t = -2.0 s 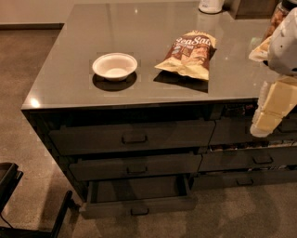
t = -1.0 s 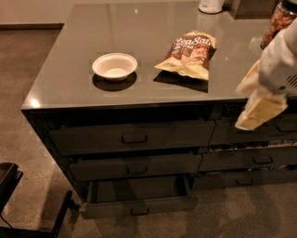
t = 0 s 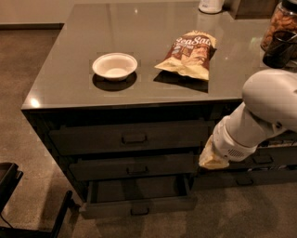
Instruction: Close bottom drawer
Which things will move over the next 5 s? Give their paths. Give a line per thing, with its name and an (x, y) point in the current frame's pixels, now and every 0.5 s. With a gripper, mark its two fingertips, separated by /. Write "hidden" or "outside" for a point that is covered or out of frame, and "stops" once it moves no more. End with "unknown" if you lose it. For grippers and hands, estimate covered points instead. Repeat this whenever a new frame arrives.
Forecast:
robot gripper with yellow fingers: (201, 159)/(201, 165) (200, 164)/(200, 170) (193, 186)/(194, 192) (186, 206)/(186, 211) (184, 209)/(184, 214) (181, 207)/(181, 212) (173, 202)/(173, 206) (171, 209)/(171, 213) (169, 217)/(169, 221) (165, 225)/(165, 229) (161, 227)/(162, 231)

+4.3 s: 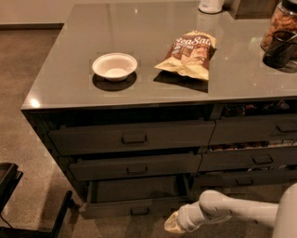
dark gray drawer with black handle: (138, 197) (138, 197) (138, 197) (138, 197) (138, 197) (138, 197) (138, 196) (138, 195) (138, 193) (138, 190) (138, 187)
robot gripper with yellow fingers: (166, 225)/(166, 229) (163, 226)/(163, 231) (159, 228)/(160, 233) (156, 227)/(156, 231) (152, 218)/(152, 223) (153, 213)/(153, 217) (154, 208)/(154, 212) (155, 205)/(155, 208) (153, 201)/(153, 205) (152, 195)/(152, 199) (151, 189)/(151, 192)

